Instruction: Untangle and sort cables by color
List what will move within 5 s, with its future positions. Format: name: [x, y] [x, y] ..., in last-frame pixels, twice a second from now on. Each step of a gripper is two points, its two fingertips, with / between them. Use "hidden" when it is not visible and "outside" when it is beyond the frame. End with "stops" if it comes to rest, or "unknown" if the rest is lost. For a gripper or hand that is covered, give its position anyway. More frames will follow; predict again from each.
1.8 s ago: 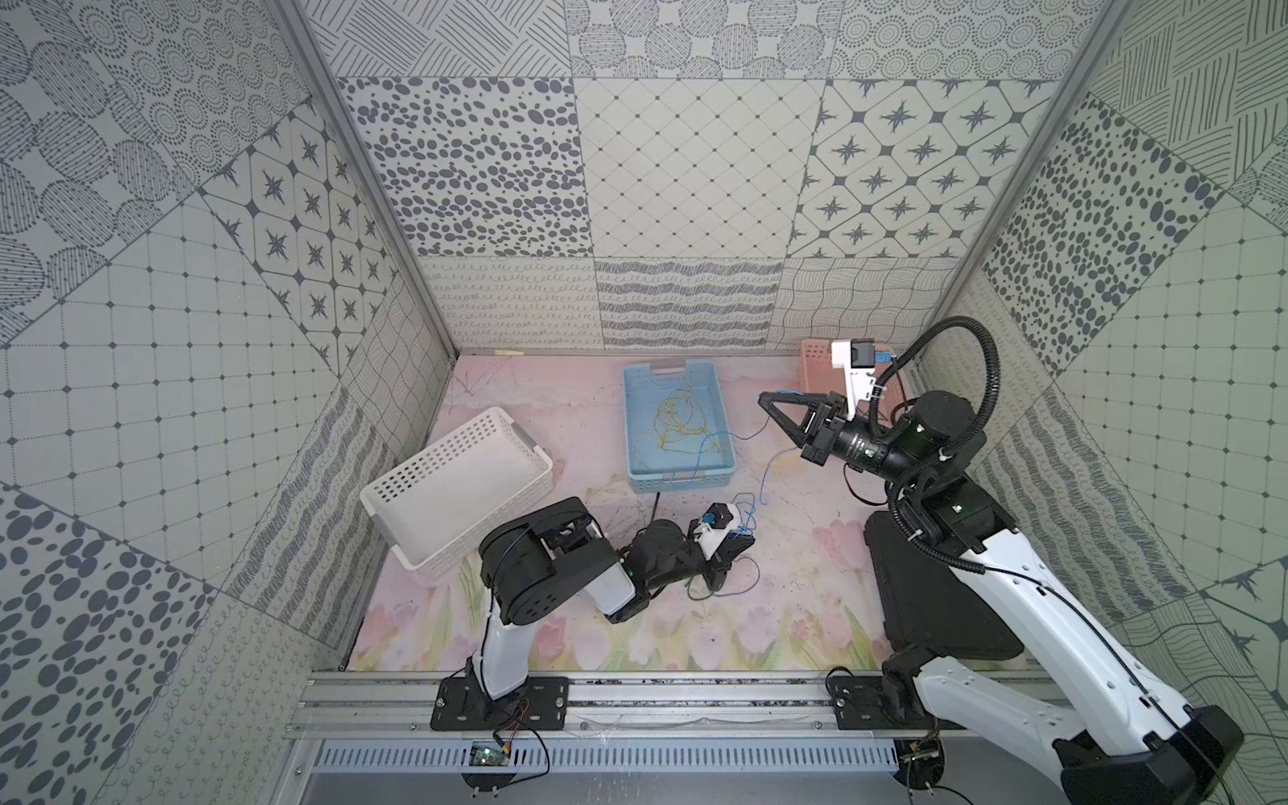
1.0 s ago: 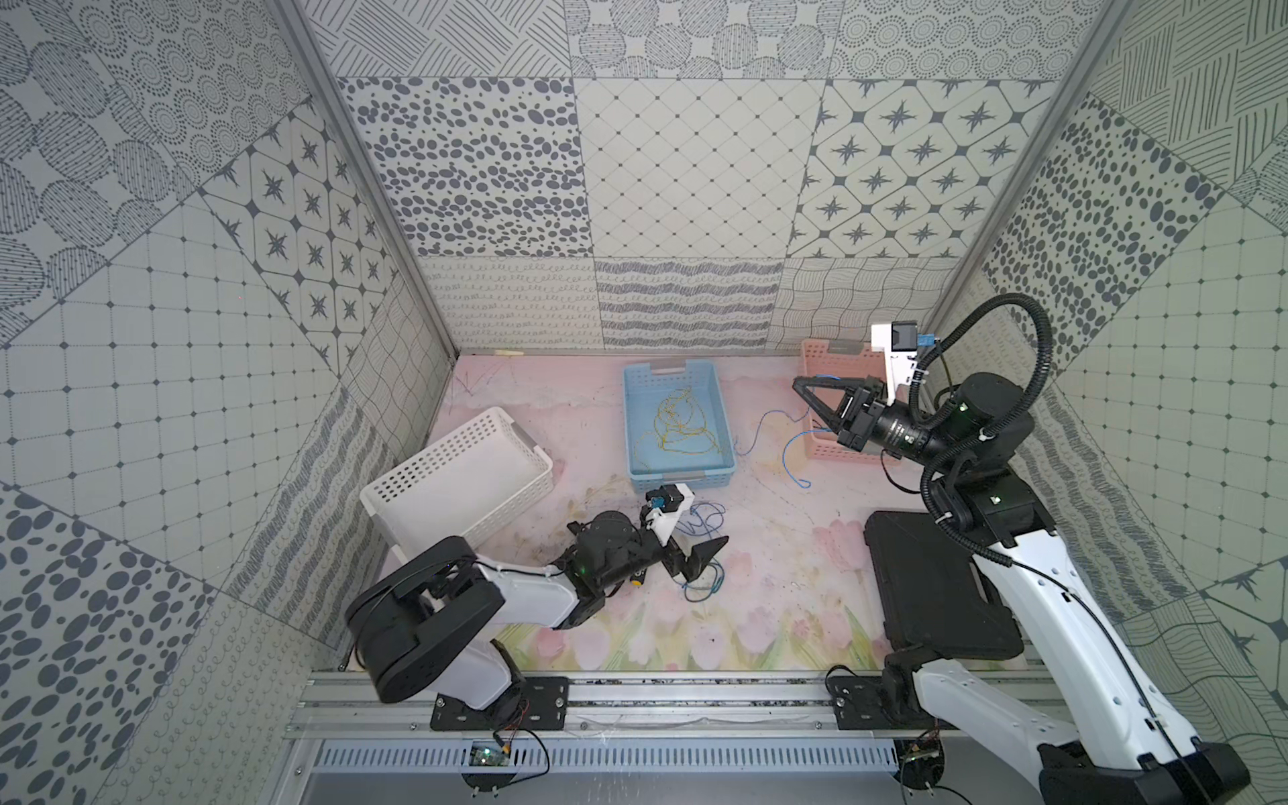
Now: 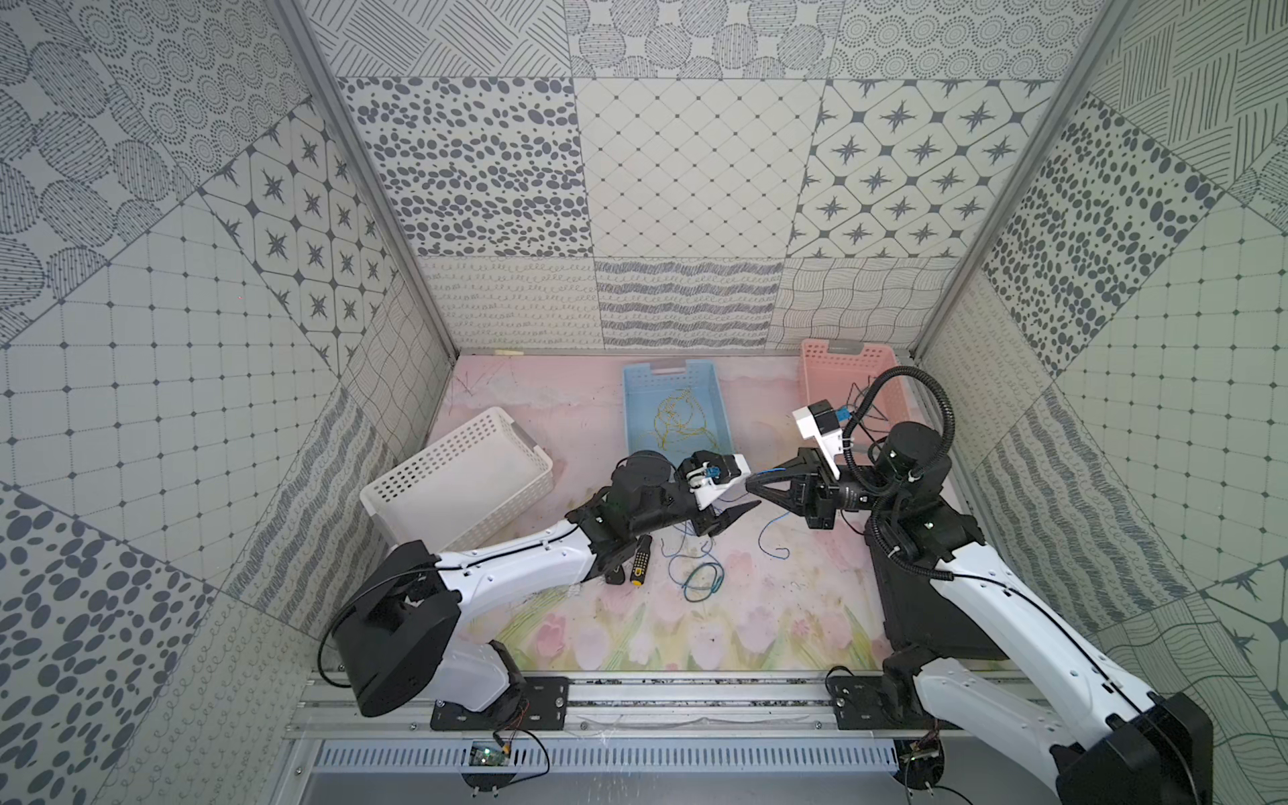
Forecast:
blue cable: [761, 521] [724, 515] [614, 459] [590, 436] [513, 438] [491, 466] [483, 495] stops
robot's left gripper: [742, 463]/[759, 502] [741, 481]/[741, 481] [653, 394]/[654, 394] [580, 360]/[581, 360] [471, 397]/[472, 397] [428, 446]/[443, 435] [413, 467]/[453, 430] [622, 478]/[649, 473] [691, 535]/[712, 543] [701, 507]/[716, 525] [704, 504]/[706, 507]
robot's right gripper: [747, 487]/[746, 486] [750, 495]/[751, 466] [769, 477]/[800, 452] [776, 466]/[813, 448] [782, 465]/[821, 450] [781, 465]/[820, 451] [773, 466]/[809, 451] [738, 488]/[764, 474] [748, 509]/[777, 498] stops

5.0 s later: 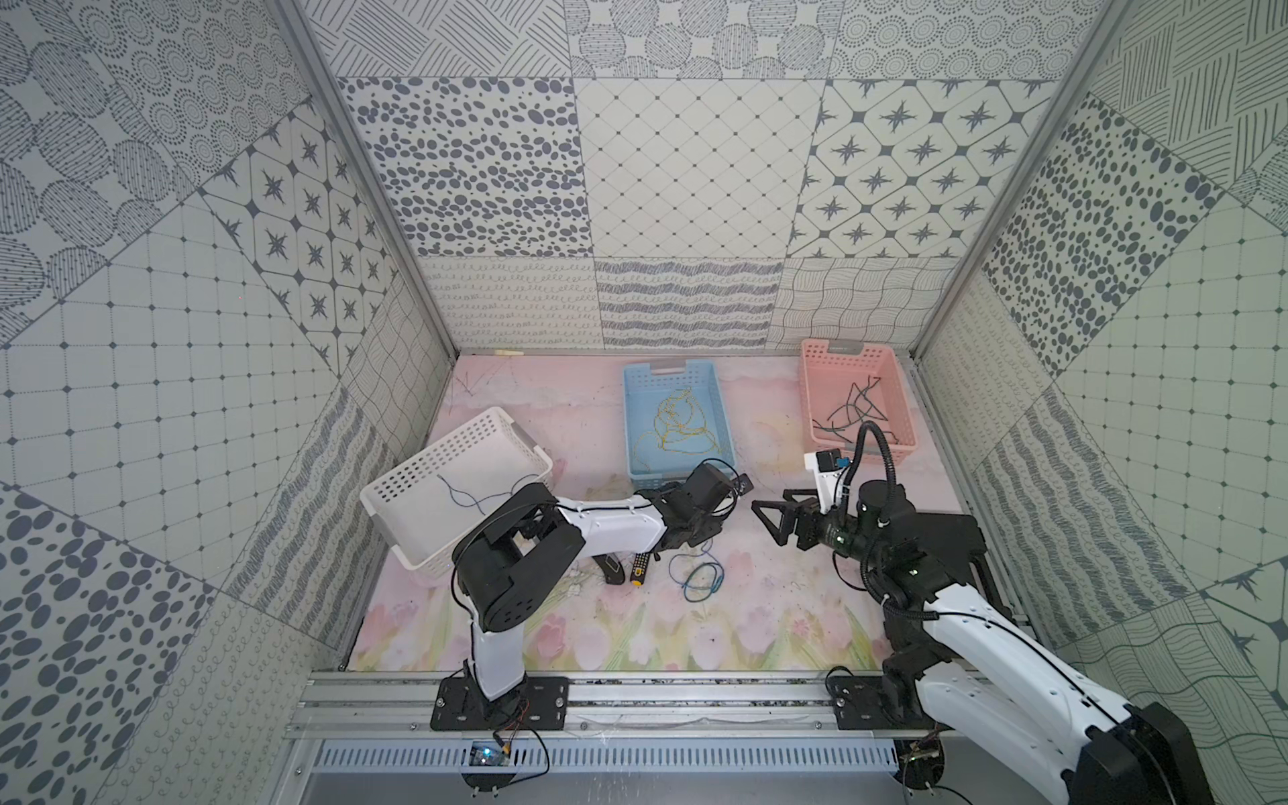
blue cable: [698, 519] [698, 519] [698, 519] [698, 519] [696, 497] [684, 437] [701, 454] [676, 404] [648, 392] [668, 417] [646, 414]
blue cable: [694, 537] [694, 537] [694, 537] [694, 537] [696, 537] [684, 461] [697, 502] [696, 496] [652, 452] [693, 517] [701, 535]
robot's left gripper: [704, 504]/[706, 507] [695, 499]/[699, 504] [687, 496]/[700, 514] [703, 504]/[704, 505] [696, 454]/[696, 454] [685, 405]/[685, 405] [704, 433]/[705, 433] [663, 391]/[664, 391] [634, 364]/[634, 364] [652, 401]/[652, 401] [616, 386]/[617, 386]
robot's right gripper: [753, 505]/[783, 494] [753, 505]/[783, 494] [753, 505]/[783, 494] [754, 505]/[783, 493] [757, 506]/[785, 491] [707, 538]/[725, 516] [702, 527]/[707, 515] [723, 519]/[723, 518] [713, 553]/[728, 511] [665, 484]/[668, 474] [727, 514]/[728, 513]

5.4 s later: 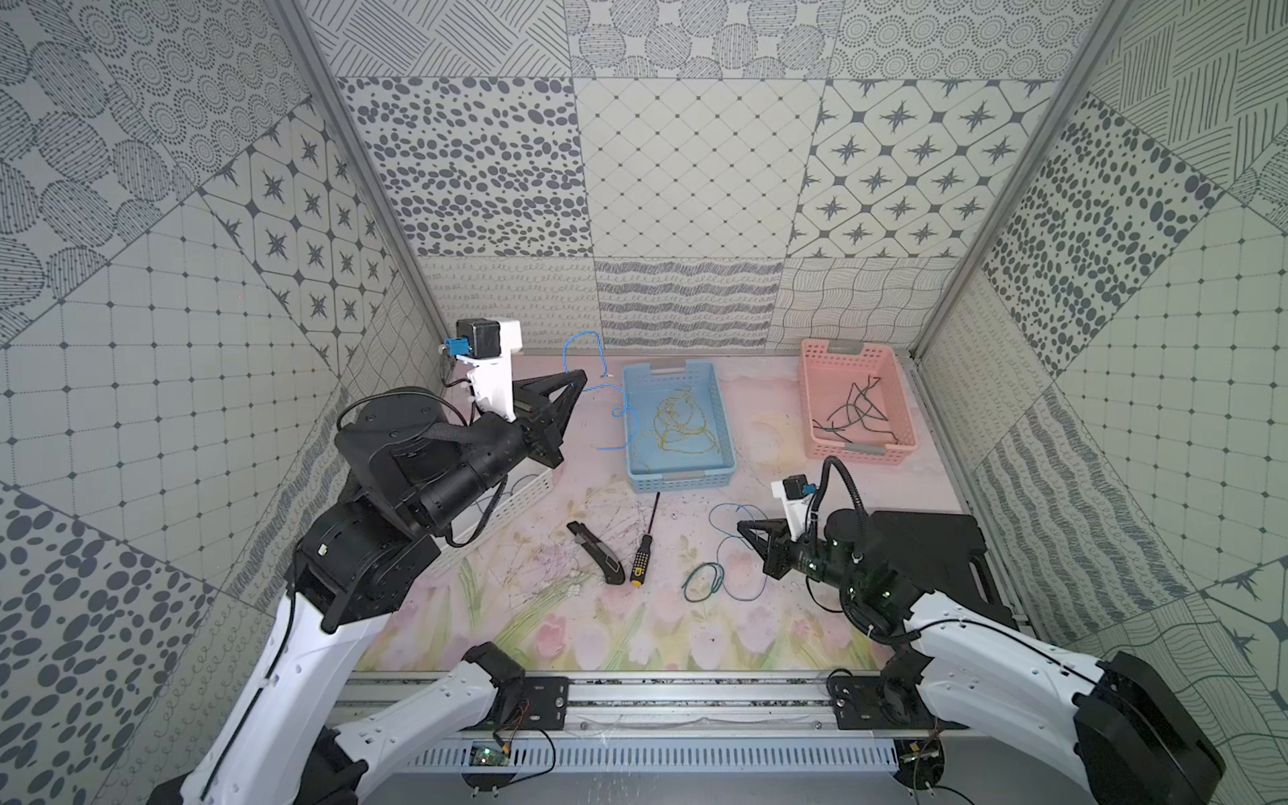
blue cable: [598, 384] [529, 453] [495, 488] hidden [489, 493] [489, 493] [489, 493] [489, 493] hidden [489, 493] [489, 493]
blue cable: [737, 547] [737, 550] [733, 553] [732, 551] [747, 543] [750, 542] [740, 540] [691, 488] [561, 436] [497, 481] [481, 501]
robot's left gripper: [584, 374]/[585, 374] [511, 412]/[511, 412] [458, 478]/[470, 464] [473, 485]/[500, 447] [662, 499]/[686, 501] [725, 551]/[742, 592] [747, 553]/[747, 553] [711, 484]/[711, 485] [554, 395]/[555, 395] [475, 440]/[475, 440] [442, 483]/[474, 435]
robot's right gripper: [738, 527]/[739, 526] [734, 534]/[734, 534] [734, 534]/[735, 533] [734, 535]/[735, 535] [755, 527]/[756, 526] [750, 528]/[750, 527] [750, 528]/[751, 527] [768, 533]/[786, 502] [780, 520]/[810, 502] [779, 521]/[808, 503] [763, 529]/[789, 511]

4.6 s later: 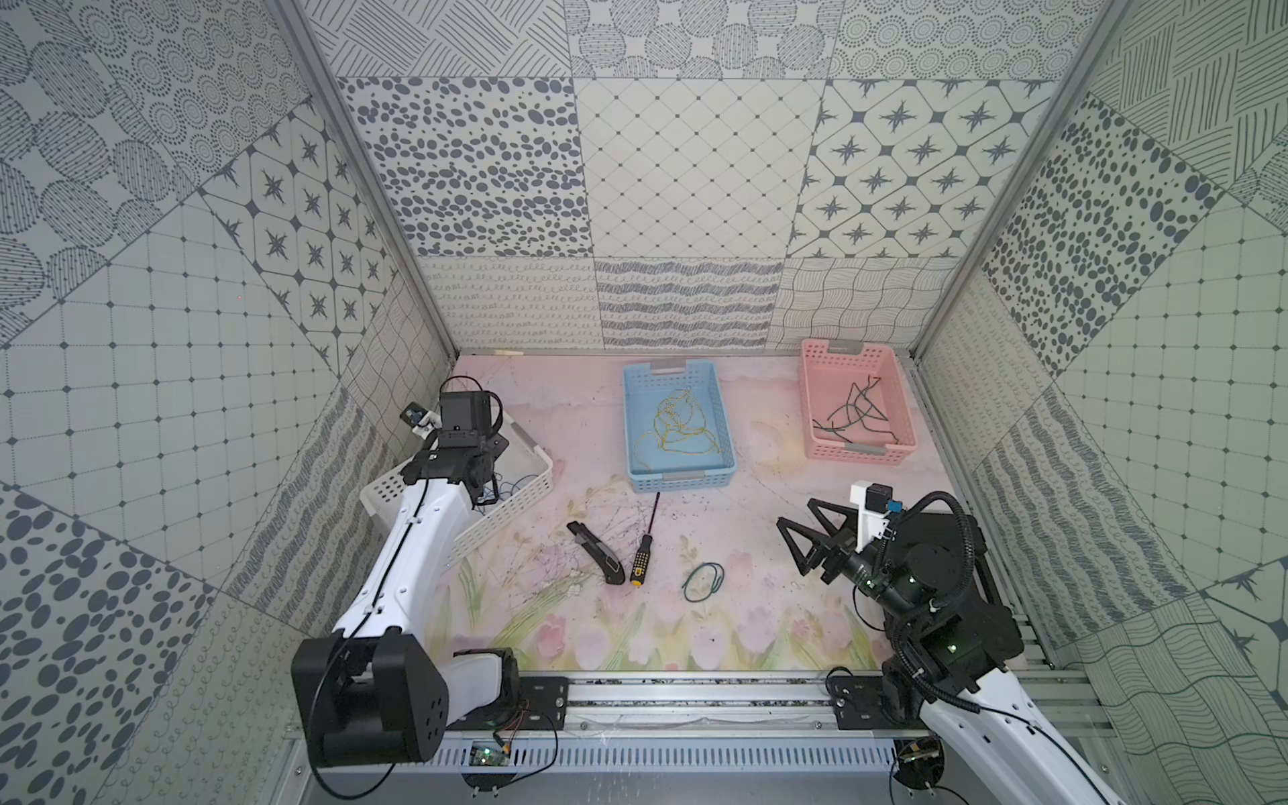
blue cable: [489, 493] [479, 503] [473, 508] stops
green cable: [702, 582] [702, 582] [702, 582] [702, 581] [701, 580] [700, 580] [724, 533] [724, 533] [724, 542] [726, 543] [715, 539]
robot's left gripper: [466, 456]/[477, 444] [458, 483]/[489, 437] [633, 508]/[660, 502] [633, 522]/[660, 526] [627, 520]/[654, 526] [628, 520]/[655, 527] [647, 531]/[668, 539] [702, 529]/[712, 537] [726, 523]/[730, 526] [726, 533]/[727, 534] [710, 530]/[711, 530]
robot's right gripper: [779, 521]/[809, 503] [754, 533]/[777, 516] [771, 522]/[799, 508] [713, 577]/[740, 569] [697, 568]/[719, 566] [709, 565]/[714, 564] [733, 523]/[735, 523] [737, 521]/[738, 521] [734, 530]/[736, 529] [737, 530]/[738, 529] [745, 537]/[765, 525]

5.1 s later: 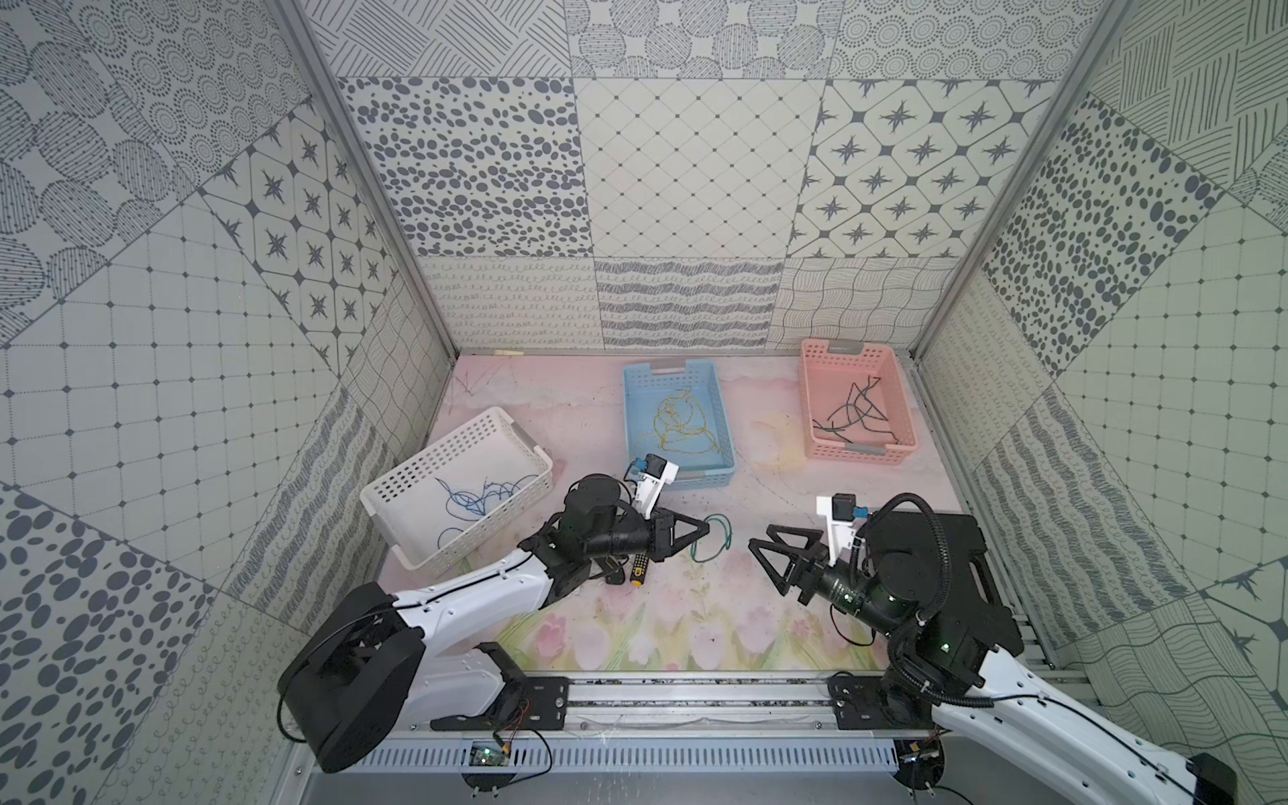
green cable: [712, 537] [721, 531] [724, 519] [753, 483] [781, 447] [834, 408] [851, 408] stops
robot's left gripper: [707, 528]/[708, 528] [717, 521]/[717, 521] [714, 512]/[714, 513] [703, 512]/[703, 513] [714, 531]/[717, 533] [683, 534]/[700, 545] [648, 530]/[673, 546] [625, 516]/[660, 532] [571, 492]/[619, 495] [507, 484]/[556, 480] [507, 478]/[554, 474]
robot's right gripper: [750, 542]/[767, 530] [733, 530]/[737, 533] [743, 512]/[744, 512] [764, 499]/[766, 498] [809, 452]/[812, 452] [879, 391]/[882, 392] [880, 365]/[907, 371] [859, 400]/[907, 413] [829, 469]/[877, 475] [819, 461]/[866, 461] [821, 457]/[868, 458]

